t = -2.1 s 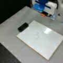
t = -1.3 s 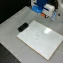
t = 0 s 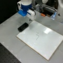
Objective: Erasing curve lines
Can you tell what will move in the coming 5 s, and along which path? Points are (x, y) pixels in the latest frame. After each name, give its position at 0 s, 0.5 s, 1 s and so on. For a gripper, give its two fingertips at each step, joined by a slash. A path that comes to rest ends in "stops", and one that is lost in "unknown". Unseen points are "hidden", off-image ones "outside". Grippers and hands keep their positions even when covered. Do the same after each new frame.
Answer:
gripper: (25, 17)/(30, 21) (22, 16)/(27, 20) (22, 17)/(27, 20) (21, 19)/(26, 22) (20, 19)/(25, 23) (20, 20)/(25, 24) (20, 20)/(25, 24) (20, 21)/(26, 25) (21, 22)/(26, 26) (20, 24)/(25, 27) (20, 25)/(25, 28)

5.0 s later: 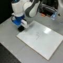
black whiteboard eraser: (23, 27) (23, 27) (23, 27) (23, 27) (23, 25) (24, 23) (26, 21) (30, 24) (33, 25) (37, 26) (37, 27)
gripper: (20, 25)/(25, 28) (20, 25)/(25, 29) (20, 25)/(25, 29) (21, 26)/(24, 28) (21, 26)/(24, 28) (23, 22)/(25, 24) (23, 19)/(26, 22) (28, 22)/(30, 25) (32, 23)/(33, 26) (36, 24)/(37, 27) (36, 25)/(37, 28)

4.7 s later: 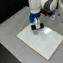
black whiteboard eraser: (37, 27) (37, 28) (37, 29) (37, 30) (37, 31) (37, 32) (37, 35) (38, 37) (38, 39) (38, 40) (38, 41)
gripper: (36, 25)/(37, 28) (36, 26)/(37, 29) (36, 27)/(37, 29) (36, 27)/(37, 30) (36, 29)/(37, 32) (36, 30)/(37, 33) (36, 33)/(37, 36) (37, 35)/(38, 38) (37, 36)/(38, 39) (37, 38)/(38, 42) (37, 39)/(38, 43)

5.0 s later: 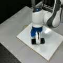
black whiteboard eraser: (38, 41) (37, 35) (37, 30) (30, 25) (25, 23) (22, 24) (21, 24) (21, 25) (22, 26) (23, 26) (23, 27)
gripper: (37, 39)/(38, 43) (39, 33)/(39, 36) (37, 27)/(37, 30) (29, 22)/(31, 25) (24, 21)/(26, 24) (21, 23)/(24, 25) (19, 22)/(22, 24) (20, 23)/(23, 25) (20, 24)/(24, 26) (22, 25)/(24, 27) (22, 25)/(25, 27)

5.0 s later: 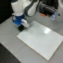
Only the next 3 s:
gripper: (22, 25)/(25, 27) (22, 26)/(25, 28) (22, 26)/(25, 28) (21, 26)/(26, 29) (21, 21)/(26, 24) (24, 20)/(29, 23) (32, 20)/(38, 24)

